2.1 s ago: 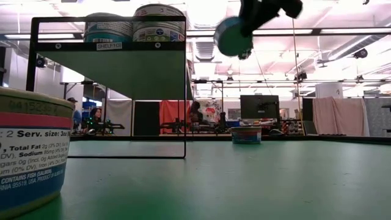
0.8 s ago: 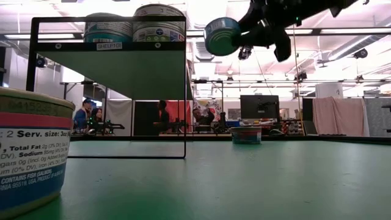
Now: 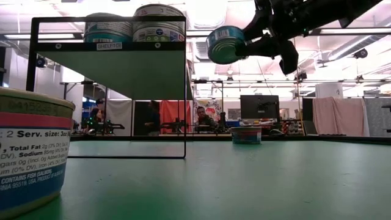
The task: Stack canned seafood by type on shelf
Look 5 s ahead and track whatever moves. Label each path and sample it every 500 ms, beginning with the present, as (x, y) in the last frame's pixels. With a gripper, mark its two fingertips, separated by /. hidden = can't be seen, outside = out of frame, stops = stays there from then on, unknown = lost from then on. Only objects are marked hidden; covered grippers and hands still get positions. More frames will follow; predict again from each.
teal tuna can: (226, 45) (216, 8) hidden hidden hidden hidden hidden hidden (137, 1) (119, 14) (108, 25)
robot's left gripper: outside outside outside outside outside outside outside outside outside outside/(114, 4) (107, 21)/(105, 28)
robot's right gripper: (235, 51)/(232, 43) (224, 16)/(223, 6) outside outside outside outside outside outside (197, 3)/outside (216, 0)/outside (217, 4)/outside

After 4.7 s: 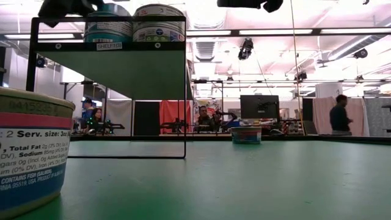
teal tuna can: (112, 20) (105, 29) hidden hidden hidden hidden hidden hidden hidden hidden hidden
robot's left gripper: (110, 9)/(108, 17) (105, 23)/(103, 31) (102, 21)/(100, 29) (105, 27)/(104, 34) (111, 32)/(109, 38) (114, 39)/(111, 46) (119, 47)/(115, 53) (122, 50)/(117, 55) (126, 54)/(121, 59) (128, 56)/(123, 61) (131, 57)/(126, 62)
robot's right gripper: (217, 4)/outside (217, 5)/outside (217, 3)/outside (217, 3)/outside (218, 6)/(213, 1) stops

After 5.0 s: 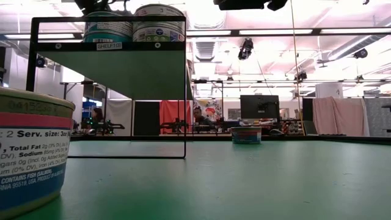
robot's left gripper: (131, 57)/(126, 62) (136, 63)/(130, 68) (138, 64)/(132, 69) (139, 68)/(133, 72) (140, 68)/(134, 72) stops

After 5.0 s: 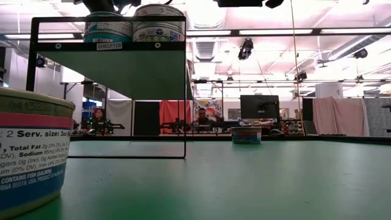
robot's left gripper: (142, 66)/(135, 72) (143, 66)/(135, 73) (143, 66)/(135, 73) (143, 66)/(134, 73) (143, 65)/(134, 73) (144, 65)/(135, 73) (144, 65)/(135, 72) (142, 66)/(132, 74) (140, 67)/(130, 75) (136, 61)/(127, 69) (128, 34)/(129, 36)

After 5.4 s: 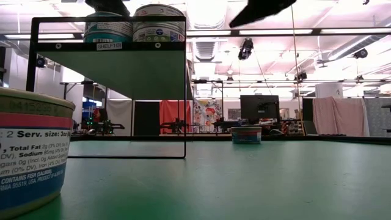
teal and white can: (108, 26) (108, 26) (103, 20) (75, 2) hidden hidden hidden hidden hidden hidden hidden
teal can with barcode: (108, 40) (108, 40) (102, 37) stops
robot's left gripper: (135, 21)/(132, 13) (133, 11)/(129, 0) outside outside outside outside outside outside outside outside outside
robot's right gripper: (232, 24)/(230, 26) (247, 43)/(244, 46) (265, 34)/(260, 38) (267, 34)/(261, 38) (273, 51)/(268, 53) (284, 18)/(283, 20) (302, 2)/(302, 2) stops

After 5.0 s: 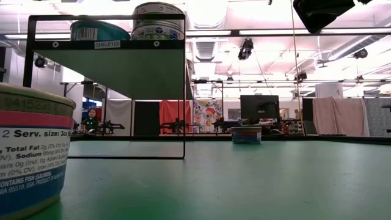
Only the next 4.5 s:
teal and white can: hidden hidden hidden hidden hidden (92, 5) (93, 7) (91, 10) (95, 11) (99, 13)
robot's left gripper: outside outside outside outside outside outside outside outside outside outside/(78, 6)

